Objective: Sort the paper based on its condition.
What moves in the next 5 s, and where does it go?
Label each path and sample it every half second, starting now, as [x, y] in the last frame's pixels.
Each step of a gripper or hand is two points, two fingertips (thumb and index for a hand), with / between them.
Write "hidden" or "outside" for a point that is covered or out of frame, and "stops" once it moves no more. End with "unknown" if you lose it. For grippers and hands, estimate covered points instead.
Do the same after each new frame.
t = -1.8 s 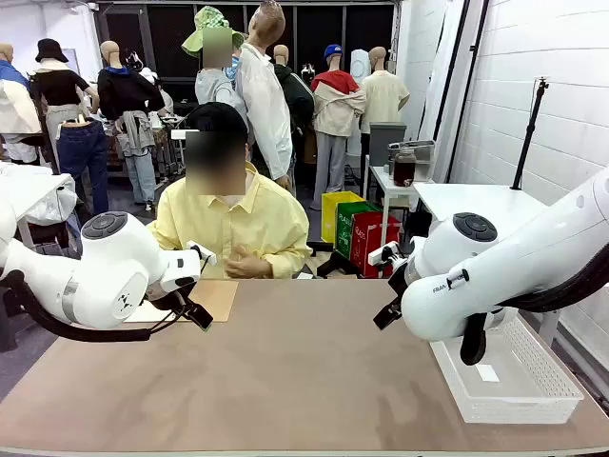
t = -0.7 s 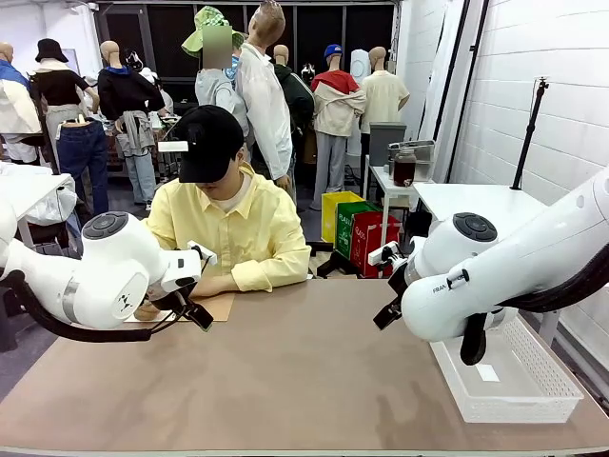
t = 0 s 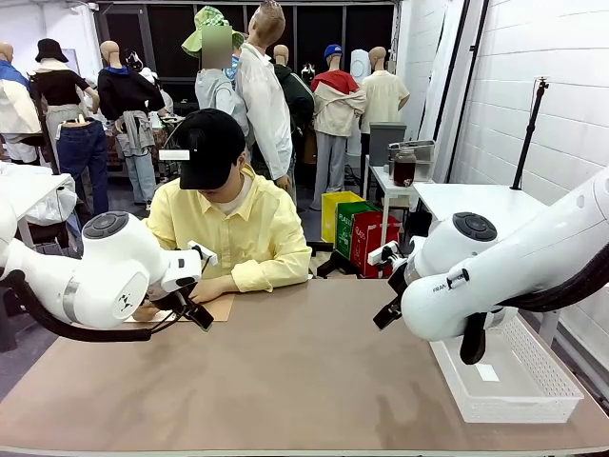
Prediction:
robot's left gripper: [219, 328]/[193, 311] [216, 306]/[189, 290] [207, 264]/[179, 251] [203, 239]/[174, 224] stops
robot's right gripper: [405, 308]/[379, 326] [399, 287]/[373, 303] [401, 254]/[374, 269] [400, 244]/[374, 259] [395, 232]/[372, 248] [388, 231]/[369, 247] stops

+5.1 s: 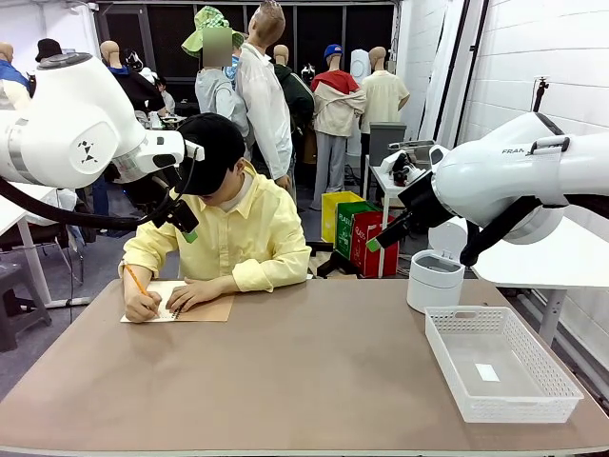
orange pencil: [141, 288] [141, 288] [141, 288] [141, 288] [134, 288] [129, 288] [131, 288] [124, 288] [127, 288] [125, 288] [121, 288]
hand on the left: [157, 302]/[155, 310] [157, 302]/[155, 310] [156, 302]/[154, 309] [155, 301]/[153, 309] [150, 303]/[148, 311] [147, 302]/[145, 310] [147, 302]/[146, 310] [140, 303]/[138, 311] [143, 304]/[141, 311] [141, 303]/[139, 311] [137, 303]/[135, 311]

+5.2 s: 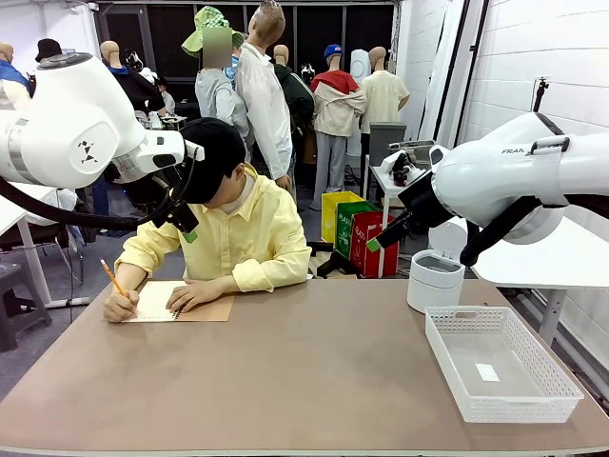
white sheet of notebook paper: [157, 301] [157, 301] [157, 301] [157, 301] [157, 301] [157, 301] [157, 300] [157, 300] [157, 300] [157, 299] [168, 290]
orange pencil: [119, 288] [119, 287] [117, 286] [109, 276] [156, 283] hidden hidden [245, 308] stops
hand on the left: [135, 304]/[133, 311] [133, 303]/[130, 311] [130, 303]/[127, 310] [118, 293]/[111, 300] [146, 286]/[144, 293] [157, 288]/[147, 303] [156, 295]/[154, 308] [155, 302]/[161, 314] [156, 306]/[164, 315] [158, 307]/[166, 313] [175, 295]/[184, 300]
hand on the right: [185, 280]/[167, 307] [185, 280]/[167, 307] [185, 280]/[167, 307] [185, 280]/[167, 307] [175, 273]/[168, 302] [214, 270]/[213, 286] [203, 281]/[200, 297] [192, 292]/[188, 309] [188, 297]/[183, 313] stops

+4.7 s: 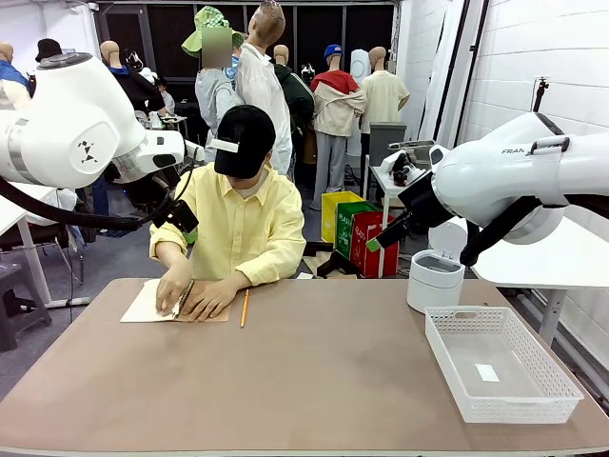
white sheet of notebook paper: [157, 299] [176, 284] [195, 269] [202, 261] [221, 251] [221, 253] [223, 255] [227, 255] [225, 252] [250, 245] [286, 251]
hand on the left: [159, 308]/[167, 312] [185, 287]/[196, 292] [211, 266]/[226, 272] [216, 254]/[231, 261] [228, 231]/[244, 233] [221, 236]/[235, 238] [217, 239]/[231, 242] [218, 239]/[224, 245] [207, 244]/[207, 251] [194, 262]/[195, 271] [193, 265]/[194, 276]
hand on the right: [188, 298]/[183, 313] [188, 298]/[183, 313] [188, 298]/[183, 313] [188, 298]/[183, 313] [188, 298]/[183, 313] [221, 277]/[213, 286] [244, 265]/[234, 272] [252, 266]/[242, 274] [247, 263]/[248, 268] [267, 254]/[265, 259] [295, 253]/[288, 261]

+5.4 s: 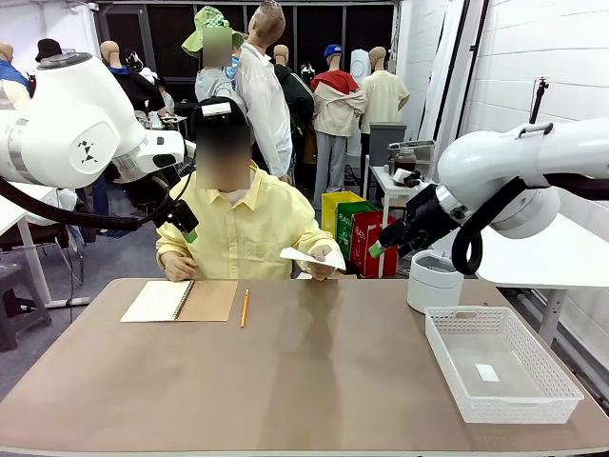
white sheet of notebook paper: [316, 258] [323, 264] [324, 269] [328, 272] [328, 277] [329, 279] [331, 279] [332, 280] [332, 283] [376, 286] [427, 292]
hand on the left: [193, 265]/[195, 275] [193, 263]/[195, 274] [201, 267]/[197, 276] stops
hand on the right: [318, 254]/[306, 266] [322, 261]/[310, 271] [323, 266]/[312, 277] [327, 270]/[315, 281] [328, 275]/[317, 285] [329, 277]/[317, 286] [329, 277]/[318, 287] [330, 277]/[319, 287] [330, 276]/[320, 288] [284, 289]/[285, 297] [231, 296]/[241, 299]
robot's right gripper: [398, 254]/[373, 253] [399, 261]/[373, 254] [402, 264]/[375, 256] [392, 291]/[369, 264] [376, 297]/[359, 262] [364, 300]/[348, 264] [355, 298]/[344, 273] [350, 289]/[347, 282] [348, 278]/[347, 278] [387, 257]/[386, 257] [434, 274]/[433, 273]

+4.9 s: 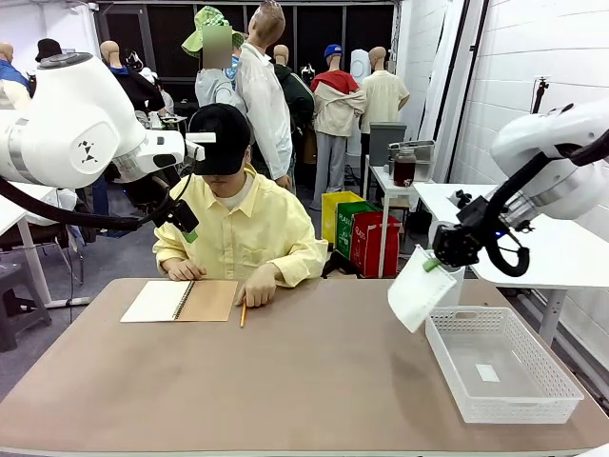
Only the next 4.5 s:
white sheet of notebook paper: [420, 288] [455, 307] [466, 326] [470, 340] [474, 346] [479, 353] [481, 358] [482, 360] [481, 365] [481, 365]
orange pencil: [245, 308] [202, 270] [152, 269] [142, 286] [144, 291] [146, 291] [145, 291] [145, 289] [143, 290] [139, 290]
hand on the left: [205, 271]/[199, 277] [191, 263]/[185, 273] [161, 278]/[162, 290] [159, 298]/[162, 307] [163, 303]/[164, 312] [162, 304]/[163, 312] [162, 303]/[162, 312] [162, 303]/[162, 311] [160, 303]/[159, 312] [157, 304]/[155, 312]
hand on the right: [238, 304]/[248, 306] [204, 267]/[209, 273] [190, 281]/[180, 295] [186, 290]/[172, 309] stops
robot's right gripper: [424, 269]/[424, 269] [466, 291]/[466, 291] [482, 313]/[482, 313] [486, 326]/[486, 326] [486, 334]/[486, 333] [503, 343]/[502, 342] [502, 348]/[499, 347] [512, 352]/[491, 348] [534, 349]/[489, 342] [535, 344]/[488, 337]

